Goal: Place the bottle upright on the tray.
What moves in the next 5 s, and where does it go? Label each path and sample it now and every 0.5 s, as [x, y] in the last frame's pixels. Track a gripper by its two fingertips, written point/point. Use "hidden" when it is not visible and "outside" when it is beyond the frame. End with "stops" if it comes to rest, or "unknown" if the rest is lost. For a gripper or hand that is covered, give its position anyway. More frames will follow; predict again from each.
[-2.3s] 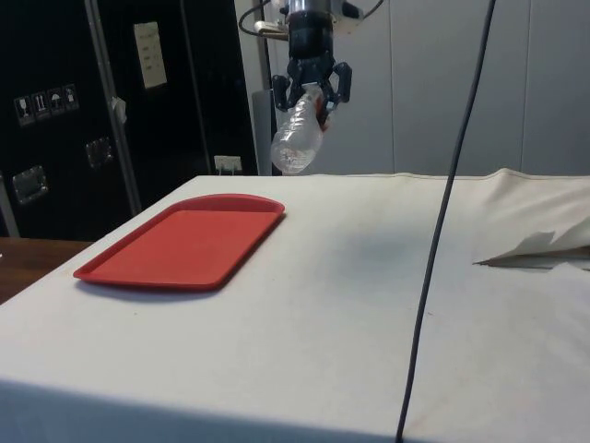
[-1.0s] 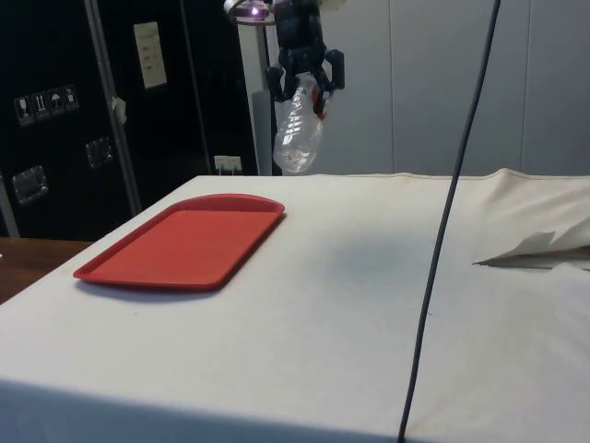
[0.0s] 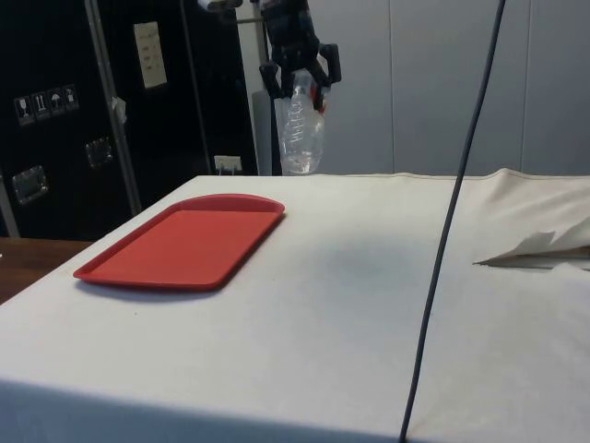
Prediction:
clear plastic bottle: [302, 114] [295, 115] [289, 116] [282, 114] [272, 108] [259, 103] [248, 100] [236, 98] [224, 100] [212, 105] [200, 108]
black robot gripper: [296, 107]/[318, 109] [288, 109]/[310, 111] [281, 110]/[302, 113] [274, 108]/[295, 110] [263, 101]/[285, 103] [251, 95]/[273, 98] [238, 92]/[261, 94] [225, 89]/[249, 91] [213, 91]/[237, 93] [200, 96]/[224, 98] [189, 99]/[212, 101]

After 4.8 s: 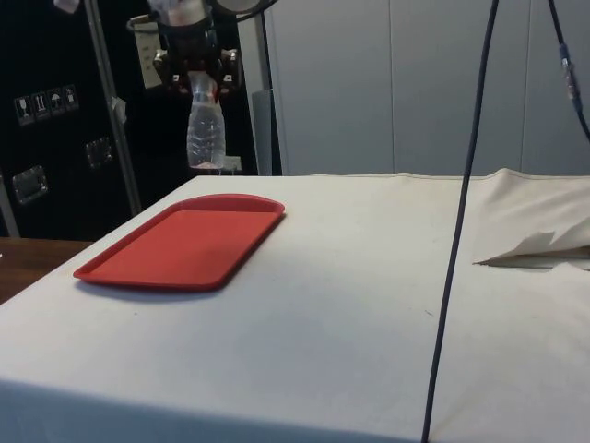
clear plastic bottle: [205, 108] [194, 109] [190, 116] [188, 135] [191, 149] [191, 163] [190, 174] [191, 180] stops
black robot gripper: [193, 99]/[217, 101] [183, 100]/[207, 101] [178, 107]/[202, 108] [176, 126]/[200, 126] [178, 141]/[201, 141] [178, 155]/[201, 155] [177, 168]/[200, 168] [178, 174]/[201, 174] [178, 177]/[202, 177] stops

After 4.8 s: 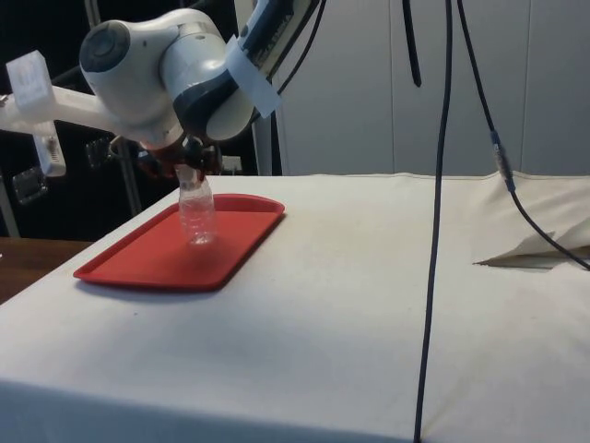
black robot gripper: [180, 178]/[203, 179] [181, 178]/[204, 179] [171, 179]/[211, 178] [168, 179]/[217, 177] [161, 181]/[214, 178] [155, 176]/[210, 174] [150, 163]/[206, 164] [146, 152]/[202, 156] [144, 146]/[199, 153] [143, 140]/[196, 150] [142, 134]/[193, 146]

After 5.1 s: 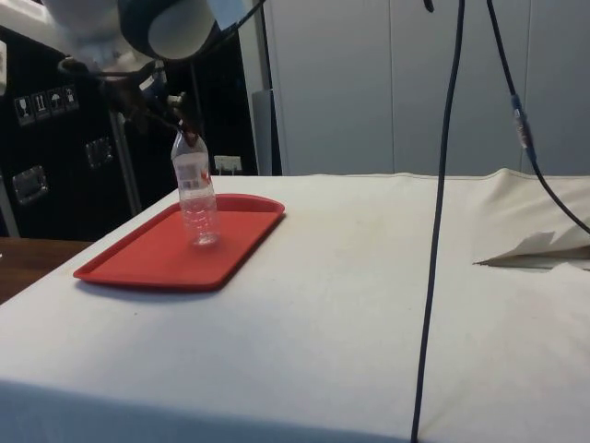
black robot gripper: [142, 133]/[193, 146] [143, 127]/[190, 141] [143, 126]/[188, 142] [144, 120]/[186, 136] [143, 114]/[186, 129] [141, 108]/[187, 121] [140, 103]/[188, 113] [138, 98]/[186, 108] [138, 90]/[186, 101] [143, 86]/[196, 99] [152, 81]/[205, 94]

